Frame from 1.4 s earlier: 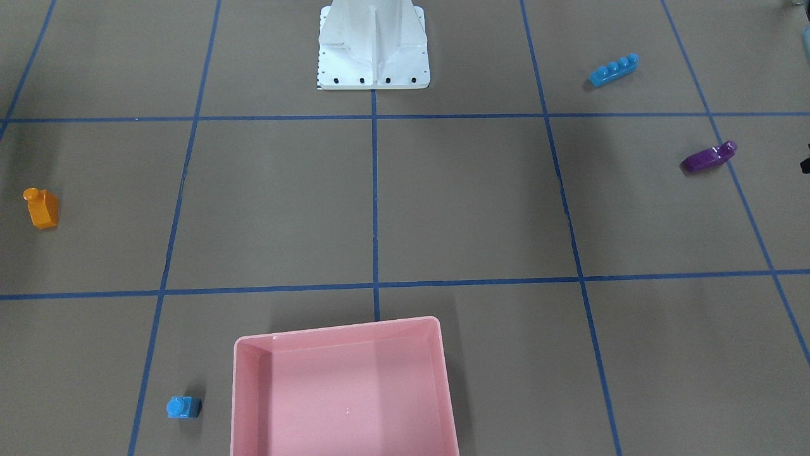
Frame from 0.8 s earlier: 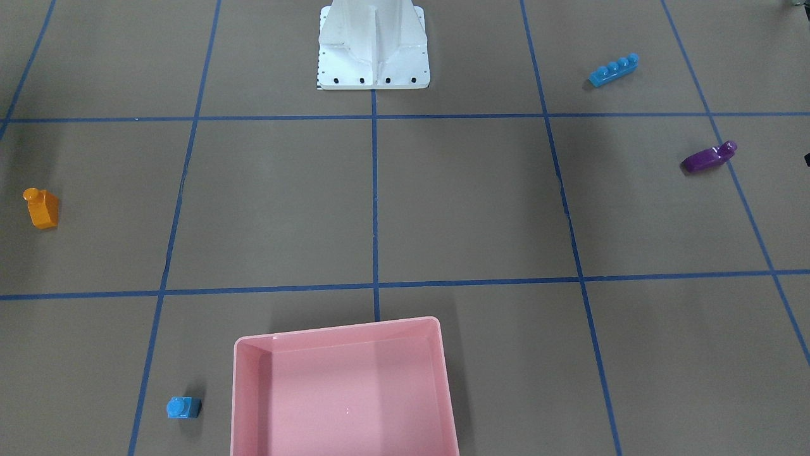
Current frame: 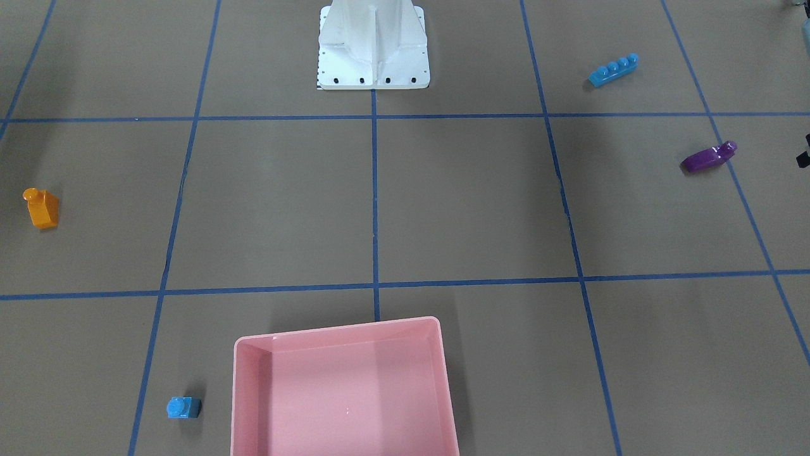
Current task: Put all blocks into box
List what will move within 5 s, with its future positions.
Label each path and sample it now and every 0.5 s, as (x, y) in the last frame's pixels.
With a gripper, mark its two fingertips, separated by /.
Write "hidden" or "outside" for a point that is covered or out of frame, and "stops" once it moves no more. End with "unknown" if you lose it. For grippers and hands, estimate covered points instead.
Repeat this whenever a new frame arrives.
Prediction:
green block: hidden hidden hidden hidden hidden hidden hidden hidden (270, 377) (283, 384) (306, 395)
robot's left gripper: outside/(799, 165) outside/(774, 171) outside/(770, 172) outside/(765, 173) (719, 183)/(674, 166) (599, 134)/(562, 111) (605, 105)/(575, 80) (627, 93)/(601, 67) stops
robot's right gripper: outside outside outside outside outside outside outside (134, 320)/(113, 321) (253, 361)/(232, 358) (311, 381)/(291, 377) (326, 386)/(291, 379)

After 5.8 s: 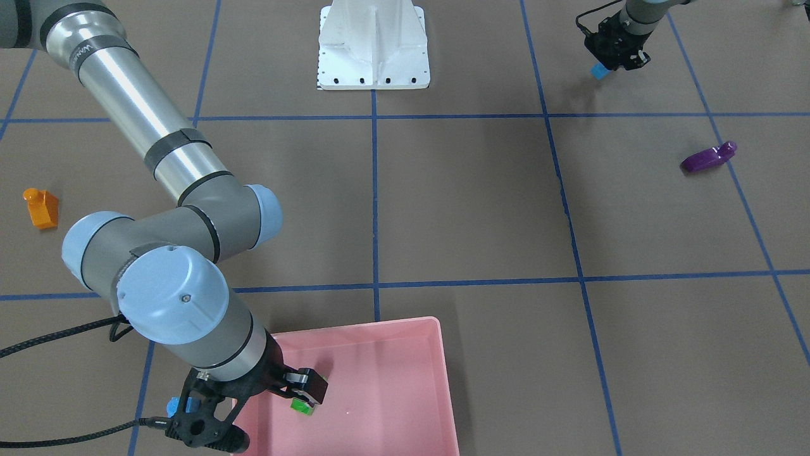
long blue block: (610, 63) (580, 105) (551, 147) (527, 187) (504, 226) (451, 290) (396, 357) (351, 409) (346, 408) stops
orange block: (42, 208) (42, 208) (42, 208) (42, 208) (42, 208) (59, 228) (78, 250) (112, 278) (199, 327) (287, 377) (347, 376)
robot's left gripper: (612, 68)/(603, 59) (582, 104)/(571, 94) (551, 157)/(536, 147) (525, 216)/(505, 208) (492, 261)/(470, 255) (444, 349)/(421, 346) (414, 396)/(390, 394) (433, 380)/(371, 373) (564, 318)/(506, 297) (687, 252)/(642, 225) (742, 185)/(702, 162)
robot's right gripper: (306, 400)/(251, 388) (194, 367)/(143, 363) (94, 316)/(44, 320) (65, 253)/(19, 265) (69, 206)/(26, 217) (64, 201)/(34, 208) (69, 217)/(52, 221) (130, 274)/(110, 277) (247, 362)/(225, 360) (312, 383)/(290, 380) (337, 377)/(293, 373)

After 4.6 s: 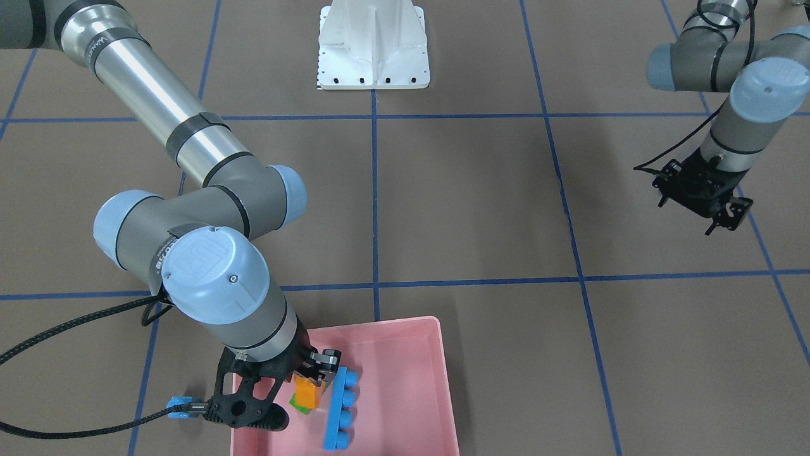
orange block: (308, 389) (360, 372) (408, 357) stops
purple block: (709, 157) (709, 157) (709, 157) (707, 153) (706, 150) (706, 149) (699, 148) (667, 181) (614, 254) (562, 326) (497, 367)
robot's left gripper: (705, 234)/(662, 208) (746, 179)/(707, 156) (746, 174)/(711, 150) (731, 167)/(700, 141) (730, 167)/(698, 141) (729, 165)/(699, 141) (712, 159)/(696, 144) (681, 174)/(669, 161) (641, 244)/(622, 231) (578, 319)/(552, 308) (507, 388)/(479, 380)
robot's right gripper: (318, 381)/(294, 378) (341, 376)/(290, 372) (339, 378)/(282, 373) (338, 380)/(281, 374) (337, 380)/(280, 374) (334, 381)/(276, 376) (324, 391)/(265, 385) (285, 410)/(224, 402) (185, 422)/(125, 417) (169, 419)/(113, 413) (201, 414)/(146, 409)

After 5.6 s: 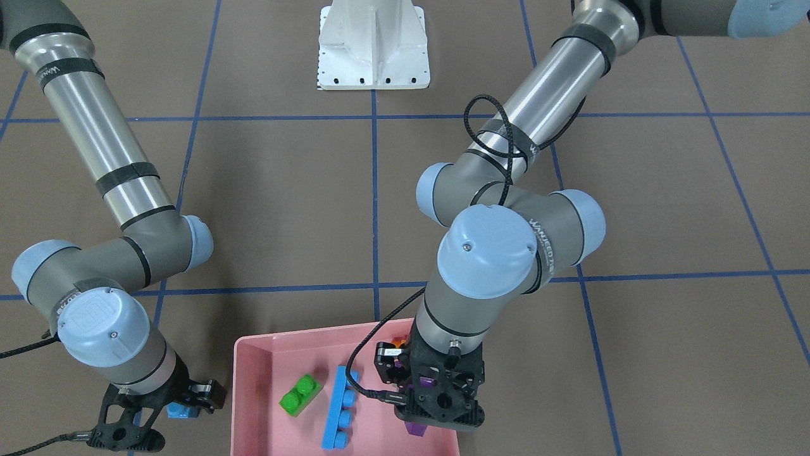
purple block: (418, 403) (389, 420) (378, 427) stops
small blue block: (184, 408) (168, 427) (210, 427) (284, 416) (282, 428) stops
robot's left gripper: (431, 399)/(404, 394) (437, 395)/(376, 383) (529, 366)/(472, 350) (671, 352)/(616, 331) (800, 332)/(740, 306) outside/(801, 261) outside outside outside outside outside
robot's right gripper: (212, 410)/(160, 405) (195, 415)/(175, 413) outside/(173, 455) (302, 421)/(278, 417) (296, 417)/(235, 404) (109, 339)/(45, 333) outside outside outside outside outside

